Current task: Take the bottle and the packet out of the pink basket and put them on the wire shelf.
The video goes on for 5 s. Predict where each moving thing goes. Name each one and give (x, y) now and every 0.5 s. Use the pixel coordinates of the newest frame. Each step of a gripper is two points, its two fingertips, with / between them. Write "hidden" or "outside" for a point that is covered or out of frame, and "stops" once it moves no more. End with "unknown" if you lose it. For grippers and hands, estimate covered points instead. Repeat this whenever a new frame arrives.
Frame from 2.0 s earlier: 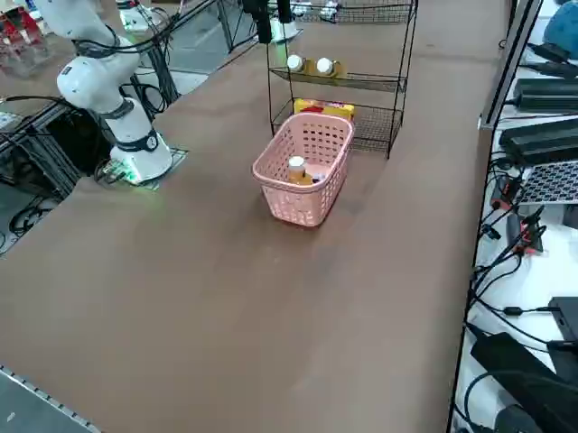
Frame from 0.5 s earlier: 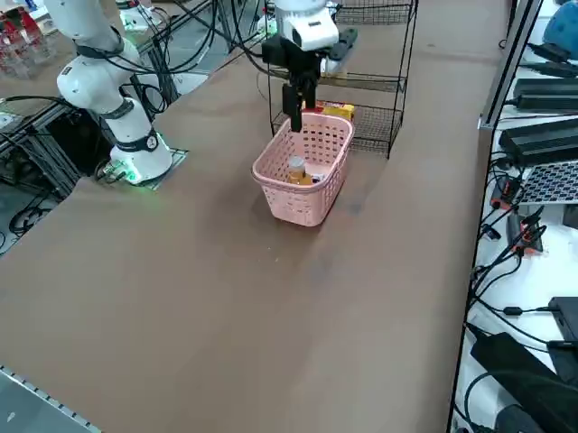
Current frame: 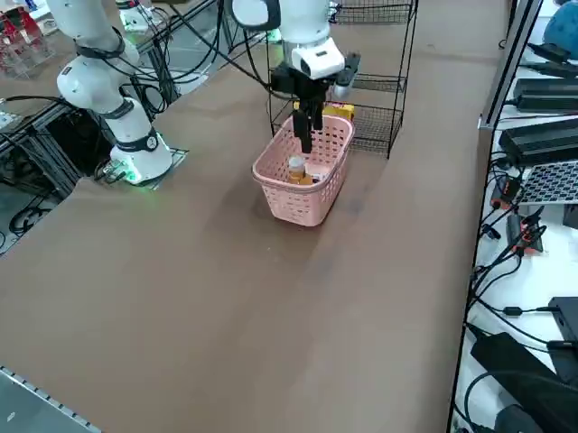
yellow drink bottle with white cap: (301, 182) (301, 182) (301, 182) (301, 182) (301, 182) (301, 182) (301, 182) (301, 182) (301, 179) (303, 171) (304, 164)
gripper: (306, 151)/(317, 128) (305, 166)/(313, 144) (301, 173)/(309, 151) (300, 176)/(308, 154) (297, 178)/(306, 157) (293, 180)/(303, 159) (292, 181)/(302, 161) (292, 181)/(301, 163) (292, 182)/(301, 165) (294, 181)/(299, 168) (297, 174)/(302, 161)

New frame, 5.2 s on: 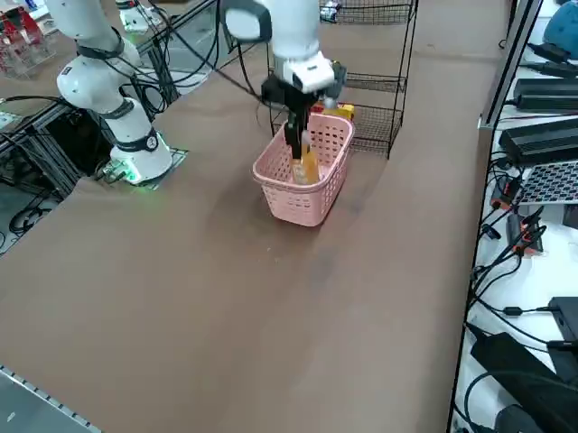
yellow drink bottle with white cap: (304, 161) (304, 127) (315, 99) (329, 75) (339, 56) (347, 48) (351, 51) (356, 55) (357, 60) (357, 64) (359, 66)
gripper: (297, 156)/(302, 143) (294, 120)/(300, 106) (306, 88)/(311, 74) (319, 66)/(323, 50) (331, 52)/(331, 34) (344, 39)/(342, 18) (350, 49)/(347, 29) (354, 60)/(352, 39) (353, 66)/(352, 47) (350, 67)/(350, 47) (353, 71)/(354, 52)

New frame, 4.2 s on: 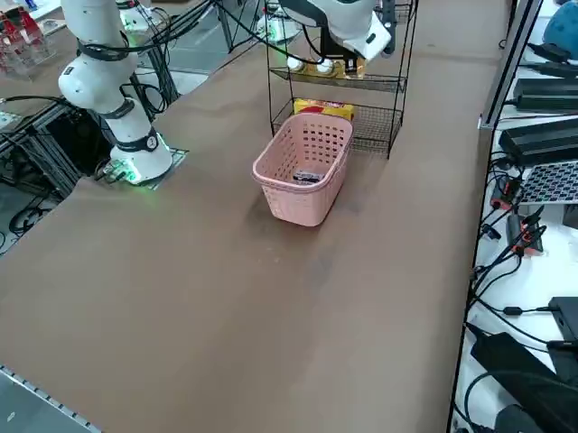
yellow drink bottle with white cap: (356, 62) (358, 65) (361, 68) (362, 70) stops
gripper: (351, 66)/(350, 47) (350, 69)/(351, 50) (357, 74)/(358, 55) (359, 74)/(362, 55) (359, 75)/(362, 56) (361, 75)/(364, 57) (362, 76)/(365, 56) (362, 78)/(367, 45) (363, 82)/(369, 49) (364, 88)/(370, 54) (347, 114)/(350, 80)

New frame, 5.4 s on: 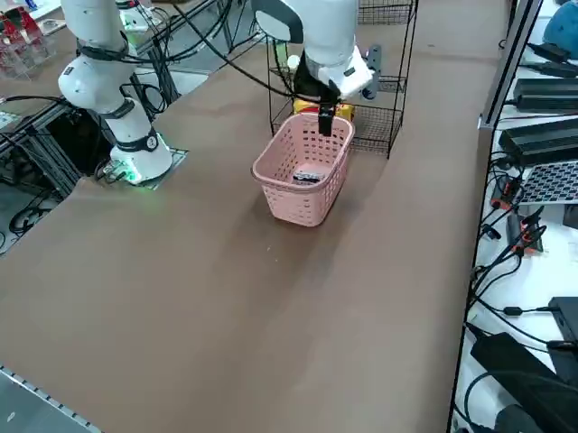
gripper: (326, 134)/(332, 103) (318, 149)/(328, 123) (317, 154)/(329, 131) (310, 167)/(322, 146) (306, 175)/(318, 154) (304, 178)/(315, 158) (303, 183)/(313, 163) (302, 187)/(312, 167) (301, 189)/(312, 169) stops

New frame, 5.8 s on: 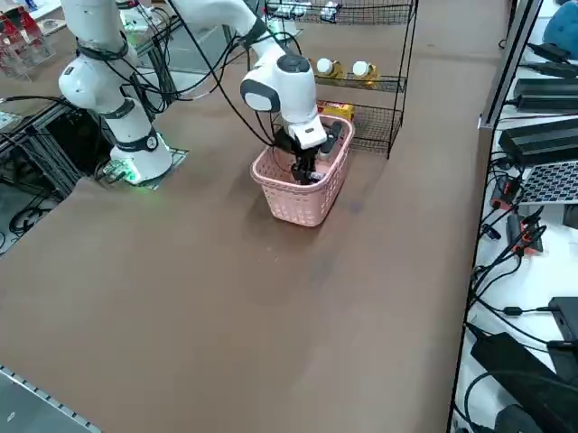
small blue and white packet: (310, 177) (312, 160) (315, 144) (317, 127) (327, 82) (341, 34) hidden hidden hidden hidden hidden
gripper: (306, 185)/(311, 175) (308, 173)/(312, 163) (307, 159)/(312, 149) (311, 135)/(316, 124) (321, 94)/(325, 83) (338, 42)/(339, 32) (346, 8)/(343, 1) outside outside outside outside

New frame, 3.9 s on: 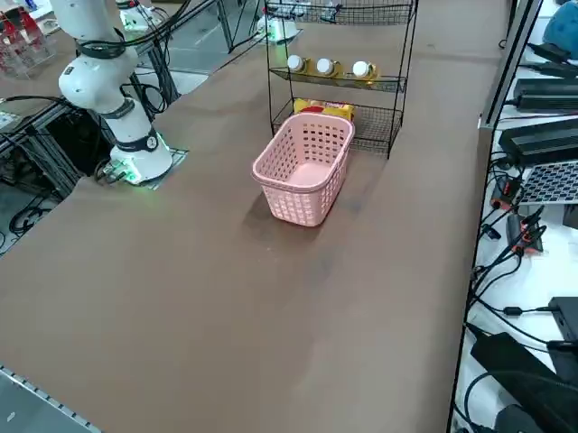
small blue and white packet: hidden hidden hidden hidden (360, 1) (361, 4) (362, 10) stops
gripper: outside outside outside outside (369, 1)/(354, 2) (371, 6)/(356, 6) (372, 10)/(357, 11) (372, 13)/(357, 14) (379, 11)/(353, 12) (384, 0)/(352, 3) outside

